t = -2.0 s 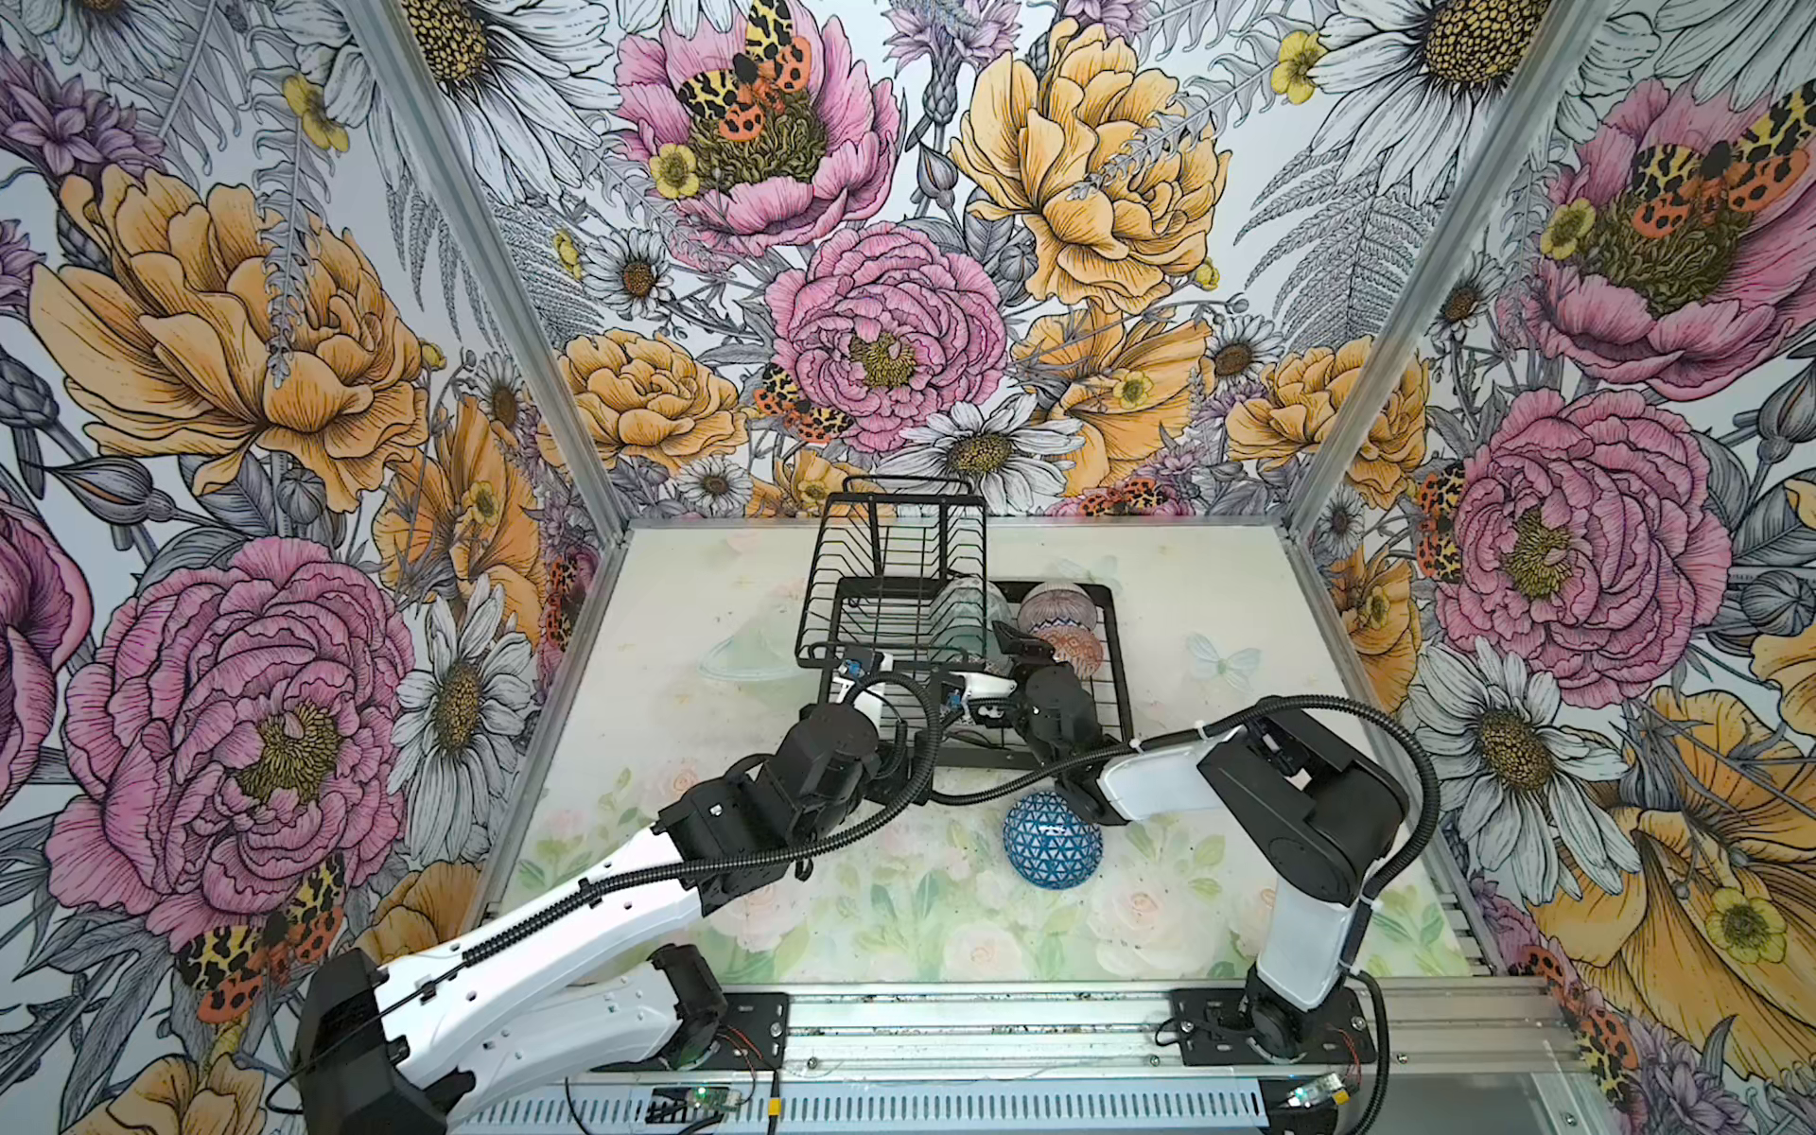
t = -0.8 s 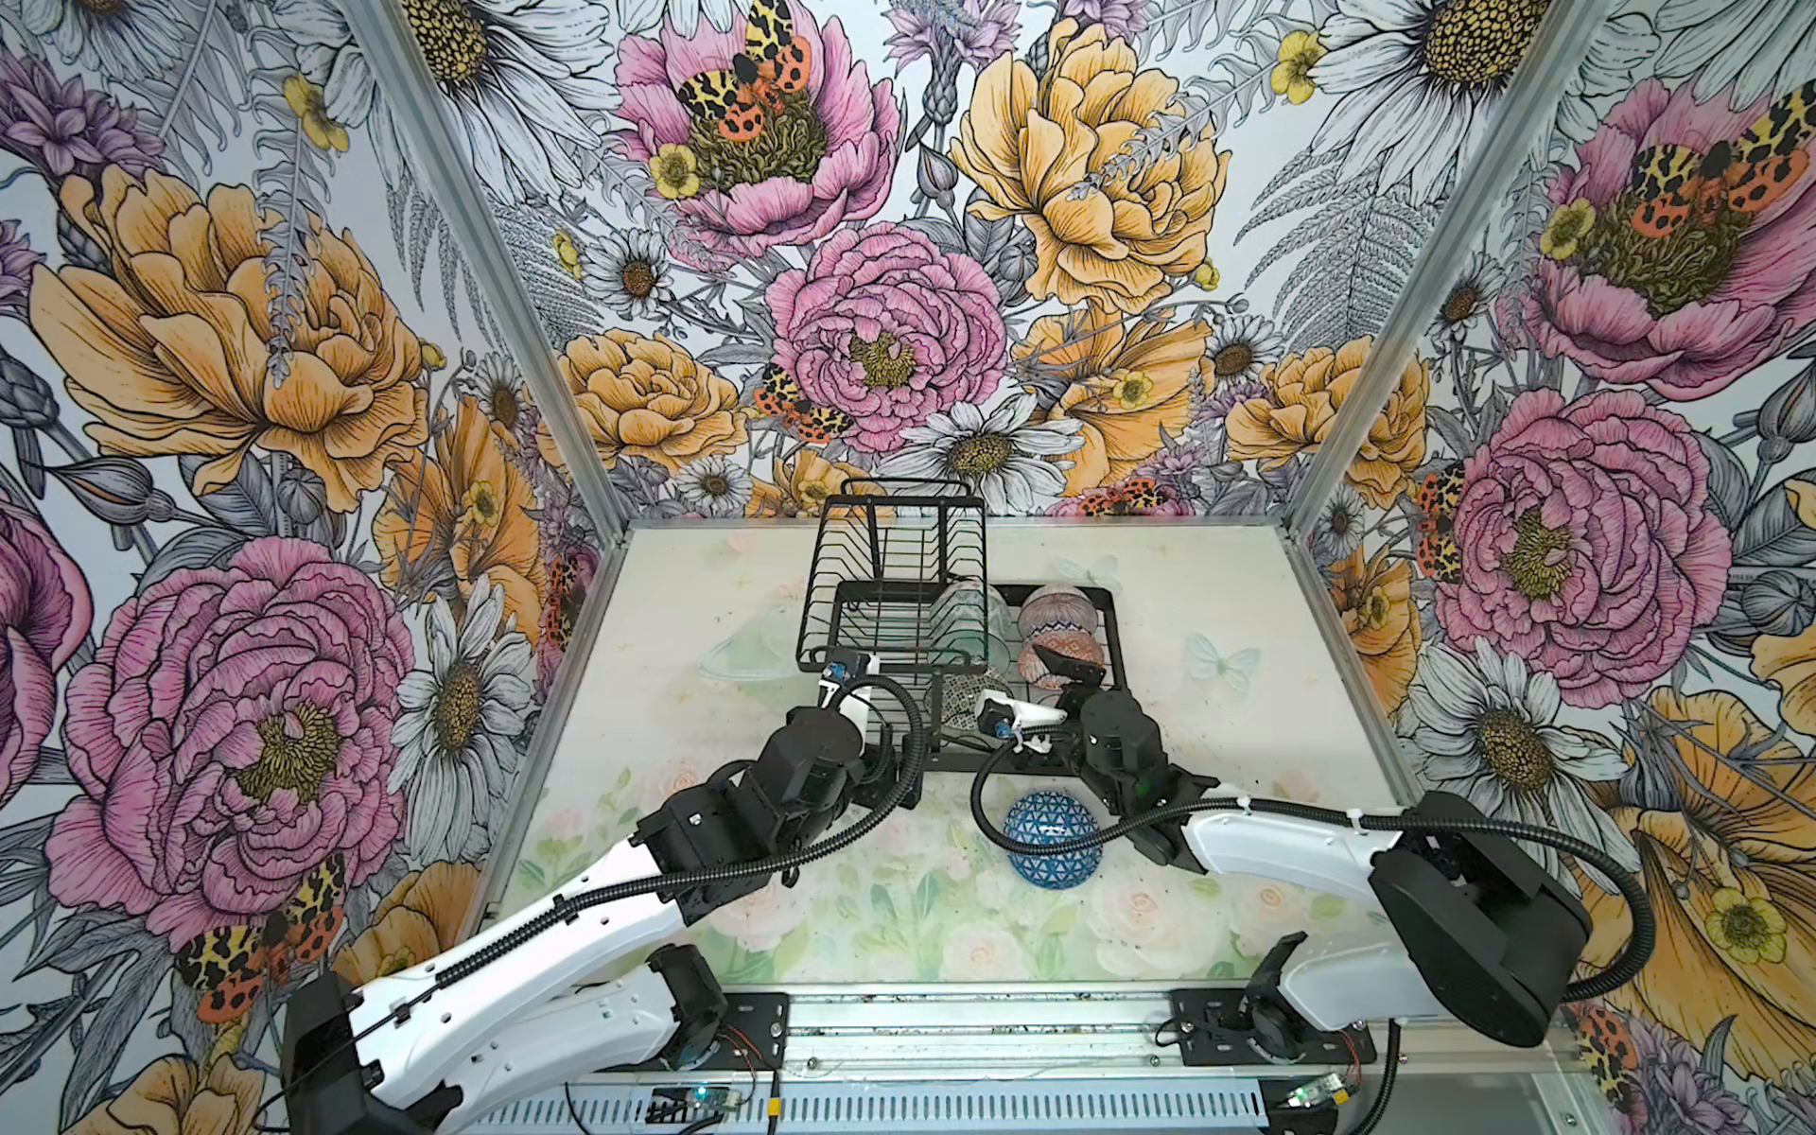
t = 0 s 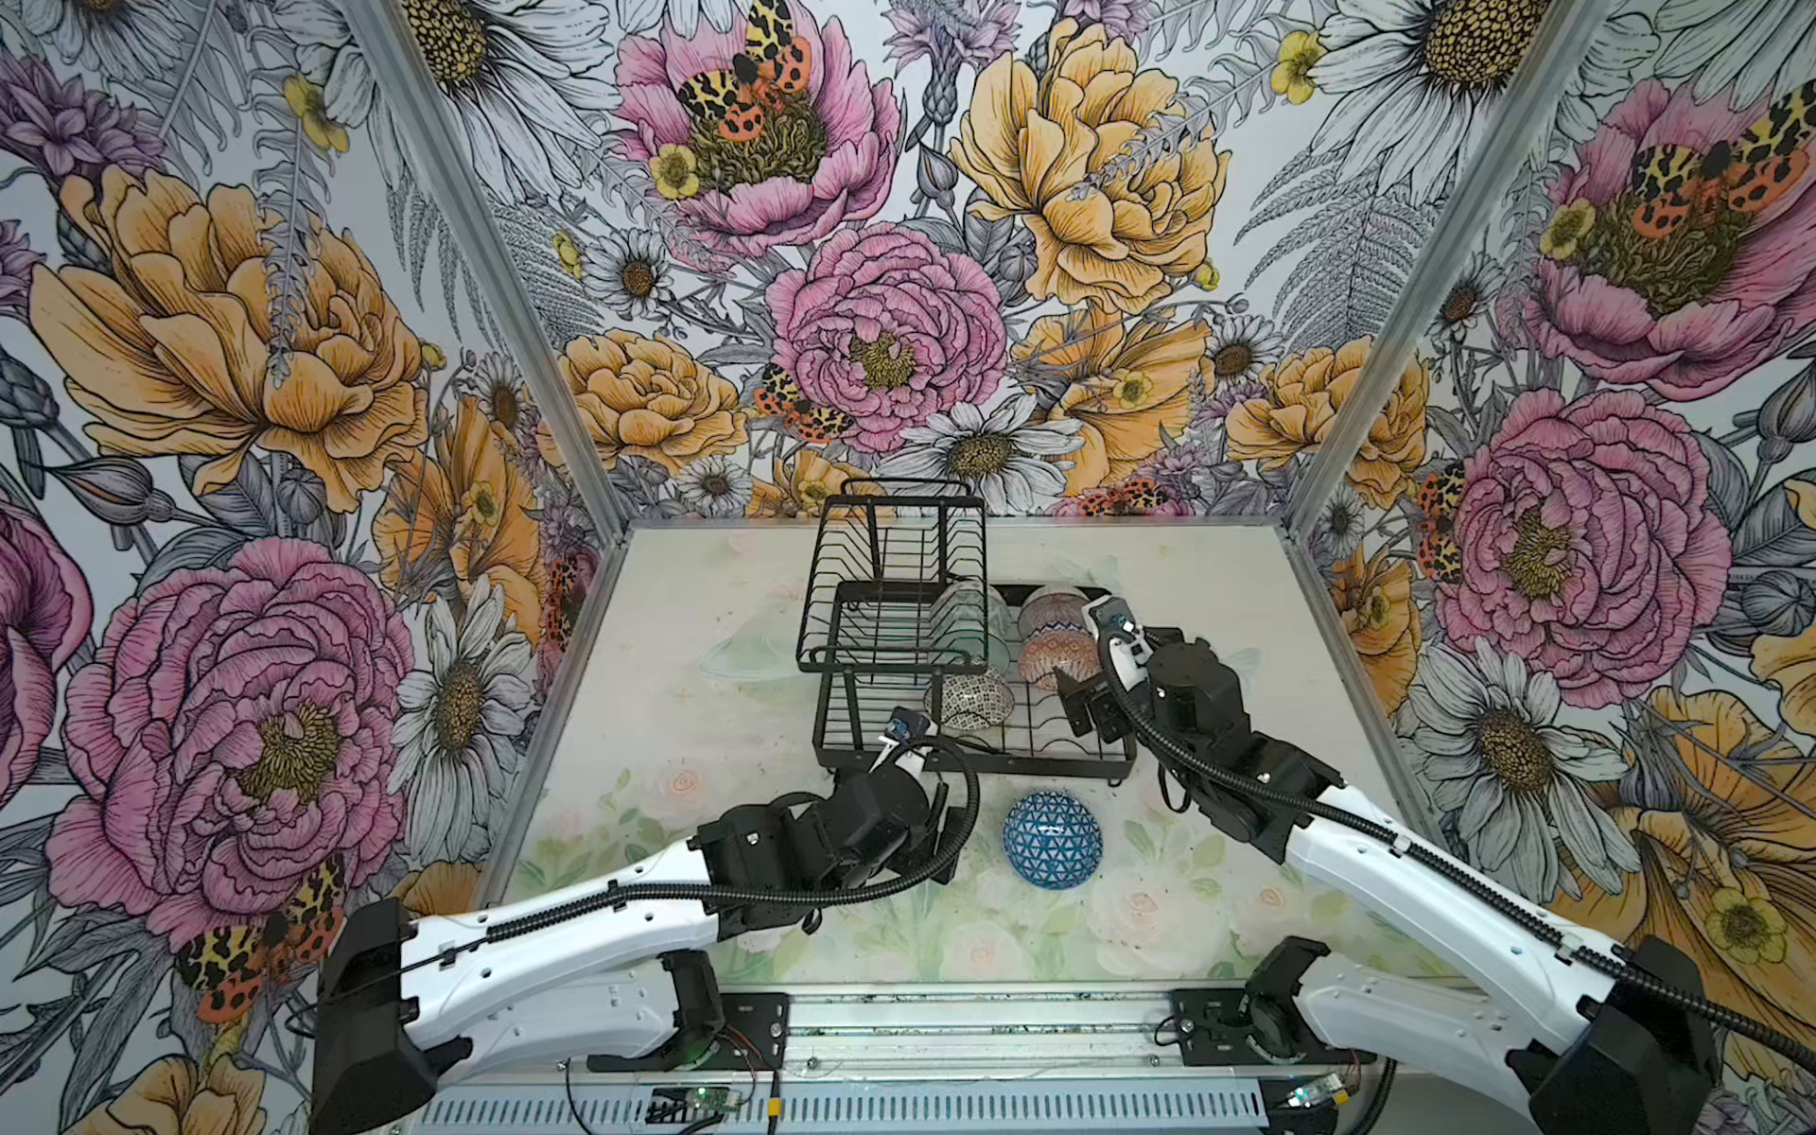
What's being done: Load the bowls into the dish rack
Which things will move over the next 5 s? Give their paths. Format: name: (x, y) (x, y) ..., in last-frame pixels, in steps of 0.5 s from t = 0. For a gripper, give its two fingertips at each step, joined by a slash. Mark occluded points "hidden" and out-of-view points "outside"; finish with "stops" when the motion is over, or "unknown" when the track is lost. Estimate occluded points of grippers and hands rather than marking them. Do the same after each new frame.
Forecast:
blue patterned bowl: (1053, 840) (1053, 840) (1053, 840) (1053, 840) (1057, 847) (1049, 854) (1024, 795) (1012, 751) (1017, 730) stops
robot's left gripper: (892, 782)/(968, 817) (948, 832)/(1017, 865) (980, 839)/(1050, 865) (1009, 823)/(1054, 839) (1009, 836)/(1030, 844) (1013, 832)/(1021, 835) (978, 771)/(985, 773) (960, 720)/(968, 722) (973, 699)/(982, 701) (985, 695)/(994, 698) (969, 691)/(1023, 712)
robot's right gripper: (1059, 669)/(1133, 632) (1066, 687)/(1137, 658) (1063, 689)/(1134, 661) (1064, 690)/(1134, 662) (1065, 698)/(1135, 669) (1070, 700)/(1141, 672) (1076, 708)/(1143, 680) (1041, 733)/(1093, 686) (1018, 724)/(1052, 701) (1033, 702)/(1043, 697) (1031, 709)/(1041, 703)

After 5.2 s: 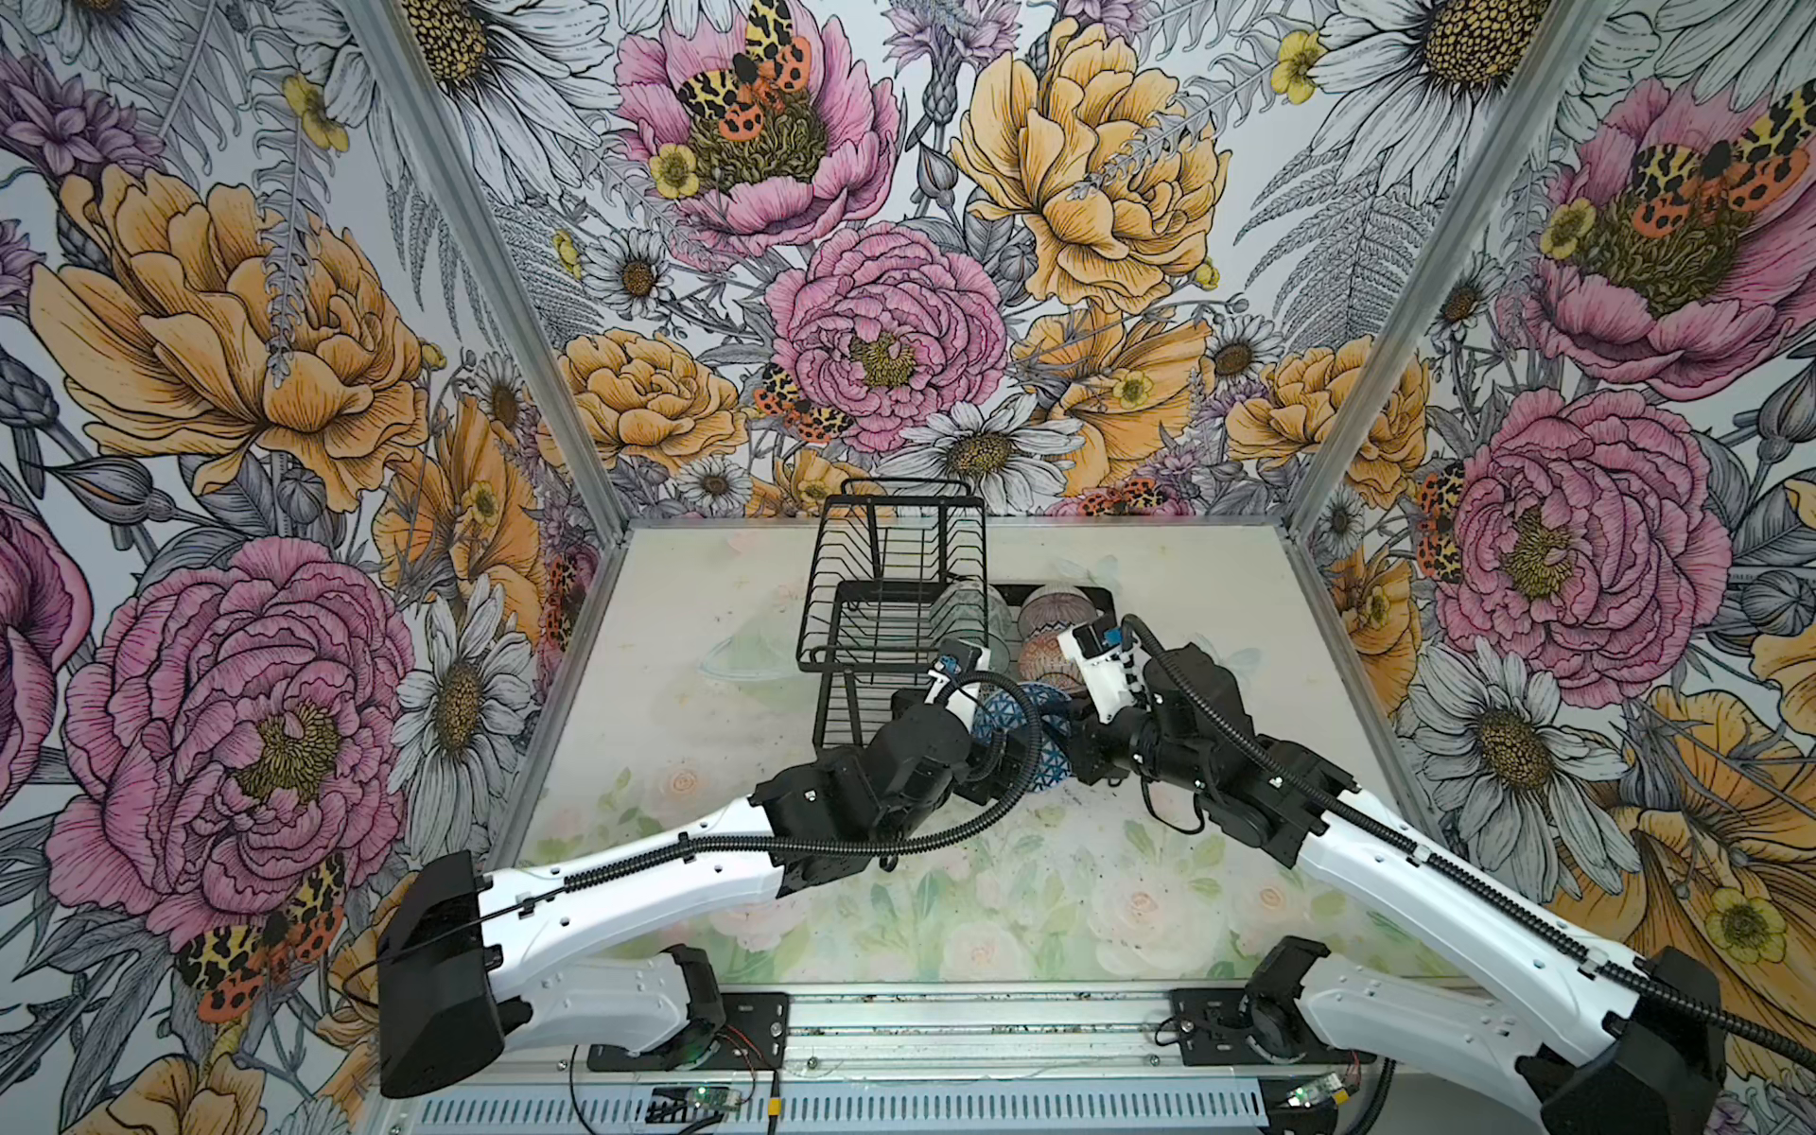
blue patterned bowl: (1024, 732) (1050, 721) (1058, 705) stops
robot's left gripper: (953, 694)/(1032, 728) (912, 698)/(992, 732) (899, 704)/(979, 738) (897, 706)/(976, 739) (895, 710)/(973, 743) (893, 713)/(972, 746) (890, 714)/(968, 747) (883, 714)/(962, 745) (828, 701)/(912, 729) (679, 726)/(768, 716) (645, 720)/(724, 698)
robot's right gripper: (1032, 712)/(1042, 706) (1070, 689)/(1081, 681) (1084, 666)/(1094, 657) (1076, 666)/(1083, 657) (1070, 663)/(1075, 654) (1069, 669)/(1075, 660) (1061, 678)/(1077, 652) (1055, 682)/(1091, 635) (1089, 659)/(1162, 620) (1202, 647)/(1290, 656) (1184, 669)/(1263, 676)

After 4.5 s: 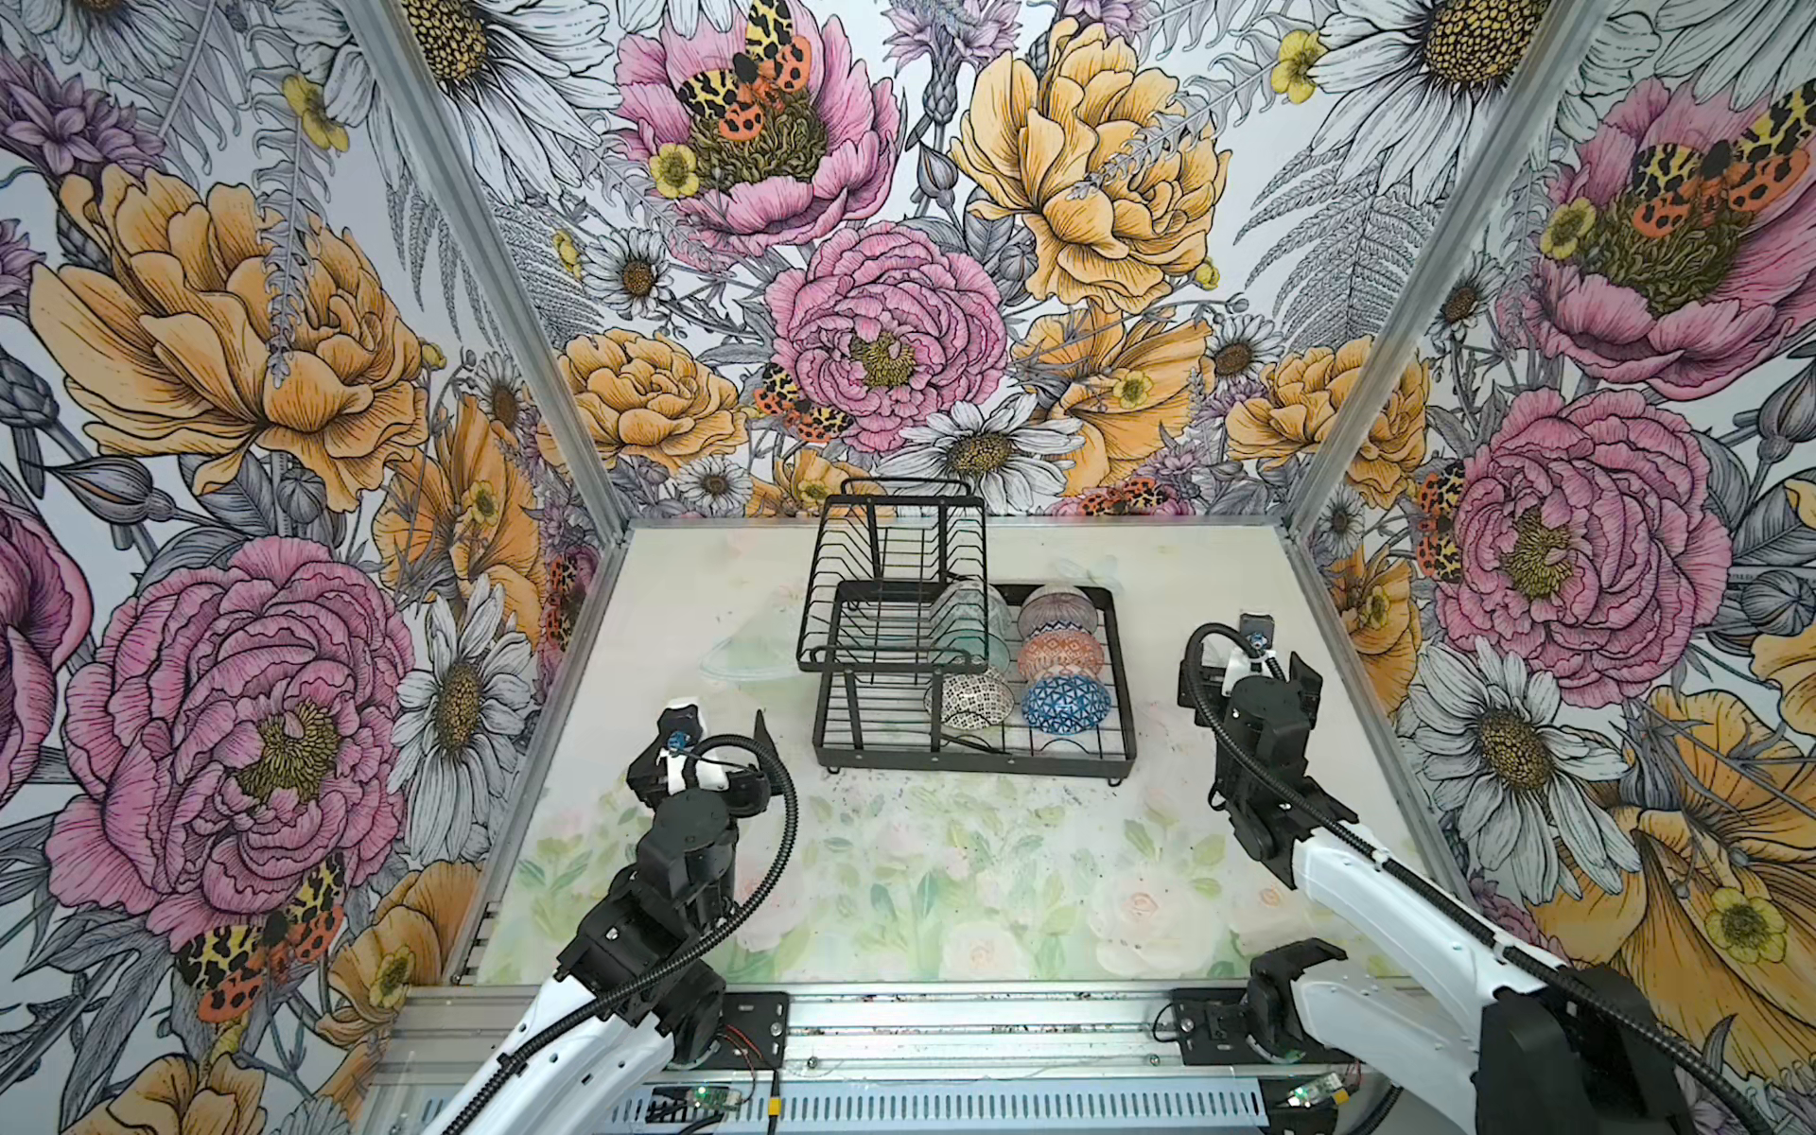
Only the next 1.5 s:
robot's left gripper: (671, 728)/(760, 716) (647, 719)/(726, 698) (668, 669)/(741, 656) (679, 663)/(751, 654)

